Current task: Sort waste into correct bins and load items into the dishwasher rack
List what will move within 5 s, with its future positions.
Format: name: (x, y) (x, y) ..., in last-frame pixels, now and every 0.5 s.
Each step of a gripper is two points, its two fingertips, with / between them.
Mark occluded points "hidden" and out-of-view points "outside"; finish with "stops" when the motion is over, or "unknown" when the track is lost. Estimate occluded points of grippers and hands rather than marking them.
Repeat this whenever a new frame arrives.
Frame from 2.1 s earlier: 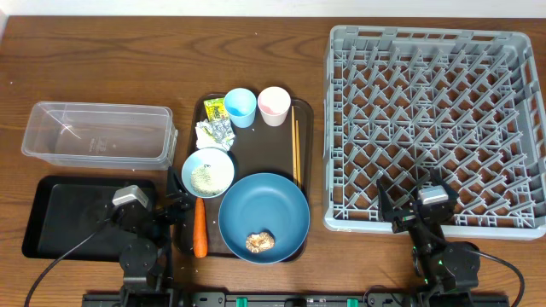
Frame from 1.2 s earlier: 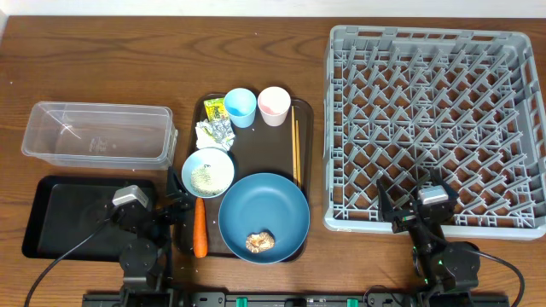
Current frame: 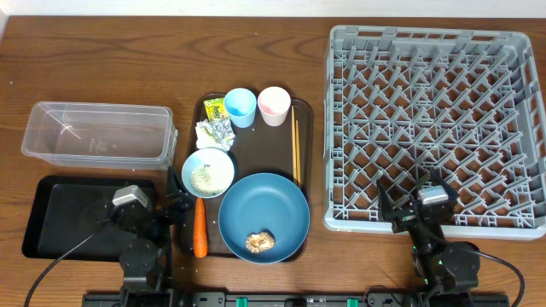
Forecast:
light blue cup: (241, 107) (241, 107) (241, 107) (241, 107) (241, 107) (241, 107) (241, 108) (241, 104) (254, 91) (283, 95) (284, 98)
robot's left gripper: (133, 182)/(173, 169) (133, 182)/(173, 169) (132, 179)/(172, 166) (119, 164)/(165, 150) (151, 98)/(196, 85) (201, 94)/(239, 85) (216, 104)/(237, 102) (228, 108)/(229, 108) (243, 86)/(244, 86) (279, 91)/(280, 91) (282, 93)/(282, 94)
robot's right gripper: (380, 181)/(427, 170) (381, 181)/(428, 170) (384, 176)/(429, 167) (363, 120)/(404, 114) (356, 81)/(394, 71) (381, 99)/(423, 102) (382, 101)/(425, 104) (384, 101)/(423, 104) (362, 89)/(392, 80) (313, 116)/(318, 86) (294, 122)/(295, 98)

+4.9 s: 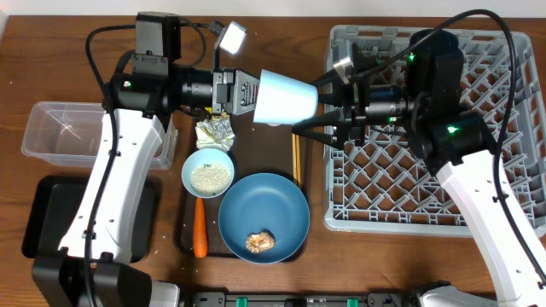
light blue cup: (285, 98) (317, 85) (390, 87) (444, 148) (441, 148) (430, 148) (425, 154) stops
pink cup: (274, 106) (274, 106) (274, 106) (274, 106) (274, 106) (274, 106) (274, 106) (273, 106) (275, 97) (279, 83) (283, 77)
robot's left gripper: (282, 93)/(282, 93) (280, 87)/(283, 95) (261, 77)/(269, 81) (257, 76)/(268, 78) (257, 76)/(268, 78) (256, 76)/(268, 78) (241, 83)/(269, 84) (246, 96)/(267, 98) (257, 103)/(257, 103) (255, 71)/(255, 71) (267, 75)/(267, 75)
robot's right gripper: (294, 125)/(295, 96) (307, 111)/(310, 90) (426, 115)/(444, 121) (442, 151)/(462, 164) (437, 148)/(458, 160) (424, 149)/(448, 160) (413, 123)/(444, 135) (402, 103)/(434, 112) (396, 104)/(431, 111) (368, 104)/(393, 93) (314, 114)/(321, 77)

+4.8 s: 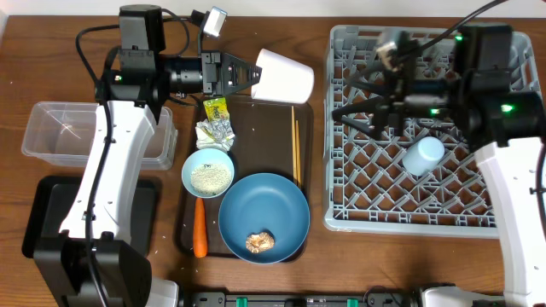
pink cup: (283, 78) (282, 76) (287, 75) (317, 72) (391, 108) (399, 133) (404, 141) (412, 146) (427, 151) (452, 155) (472, 159)
robot's left gripper: (266, 74)/(266, 73) (267, 76)/(267, 76) (266, 75)/(266, 75) (260, 67)/(261, 66) (256, 65)/(257, 64) (254, 63)/(258, 61) (233, 94)/(250, 85) (229, 101)/(250, 94) (227, 103)/(249, 96) stops
robot's right gripper: (333, 111)/(343, 81) (301, 110)/(309, 71) (290, 96)/(297, 69) (325, 93)/(335, 73) (399, 128)/(422, 124) (404, 143)/(427, 143) (398, 146)/(420, 147) (393, 148)/(416, 149) (451, 156)/(474, 164) (479, 147)/(502, 157) (462, 149)/(496, 165)

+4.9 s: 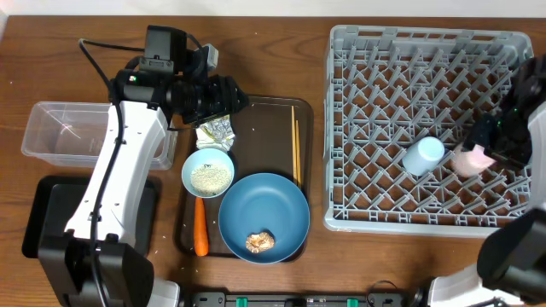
yellow and silver foil wrapper: (219, 122) (220, 122) (220, 122) (221, 122) (180, 127) (139, 132) (138, 142) (139, 148) hidden hidden (139, 148)
crumpled white napkin: (212, 136) (212, 136) (212, 136) (212, 136) (212, 136) (212, 136) (212, 136) (212, 136) (211, 137) (210, 139) (191, 124)
robot's left gripper: (227, 107)/(249, 99) (209, 114)/(234, 108) (186, 112)/(213, 107) (200, 128)/(219, 125) (198, 112)/(199, 112) (126, 135)/(127, 134) (126, 126)/(142, 111) (206, 121)/(225, 121) (204, 137)/(222, 137) (210, 134)/(211, 134) (135, 110)/(136, 110)
robot's right gripper: (466, 149)/(497, 164) (450, 103)/(488, 118) (392, 87)/(423, 88) (382, 90)/(411, 90) (382, 90)/(414, 90) stops

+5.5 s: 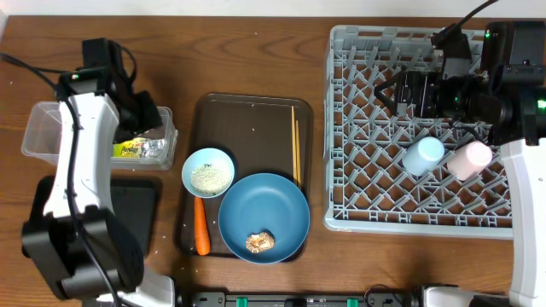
orange carrot: (200, 226) (200, 226) (200, 226) (200, 224) (198, 220) (189, 219) (152, 231) (116, 242) (112, 247) (112, 247) hidden
robot's left gripper: (139, 131)/(158, 123) (177, 164)/(193, 160) (177, 216)/(199, 207) (190, 234)/(209, 225) (203, 230)/(208, 228) (194, 212)/(200, 210) (131, 218)/(135, 213) (110, 244)/(115, 229) (116, 181)/(132, 162) (218, 145)/(240, 148) (227, 160)/(244, 162)

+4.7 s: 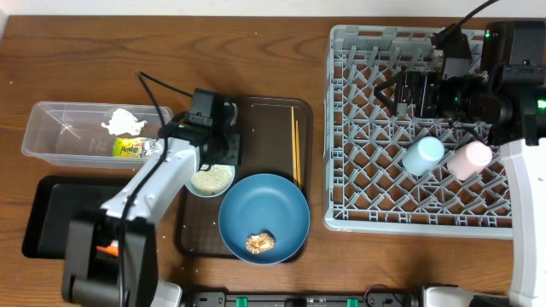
small light blue bowl: (209, 172) (210, 171) (208, 168) (206, 165) (198, 155) (152, 172) (119, 194) (112, 203) (112, 201) (109, 201) (106, 202)
white rice: (210, 178) (212, 177) (209, 174) (207, 172) (199, 162) (151, 180) (121, 207) (121, 222) (125, 226) stops
robot's left gripper: (224, 150)/(243, 152) (236, 168)/(247, 170) (236, 168)/(238, 168) (235, 171)/(236, 171) (237, 137)/(238, 137) (161, 147)/(162, 146) (136, 184)/(136, 183) (111, 193)/(111, 193) (106, 193)/(106, 192) (109, 195)/(109, 194) (102, 196)/(102, 196)

